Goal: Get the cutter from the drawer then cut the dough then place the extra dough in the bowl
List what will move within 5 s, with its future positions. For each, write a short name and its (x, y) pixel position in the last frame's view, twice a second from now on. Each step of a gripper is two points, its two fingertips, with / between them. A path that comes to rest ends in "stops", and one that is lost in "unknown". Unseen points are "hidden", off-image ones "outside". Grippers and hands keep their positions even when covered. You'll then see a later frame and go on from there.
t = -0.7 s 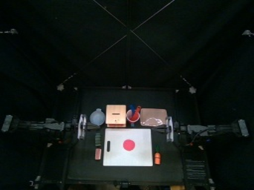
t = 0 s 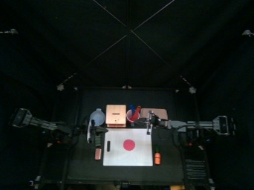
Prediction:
left gripper: (108, 130)/(108, 131) (111, 129)/(111, 130) (113, 128)/(114, 129) (115, 127)/(115, 129) (114, 127)/(117, 129) (113, 127)/(118, 128) (114, 127)/(118, 128) (116, 127)/(118, 128) (116, 127)/(117, 128) (116, 128)/(118, 129) (117, 131)/(118, 131)
right gripper: (134, 123)/(134, 122) (124, 120)/(124, 119) (115, 117)/(115, 116) (111, 116)/(111, 115) stops

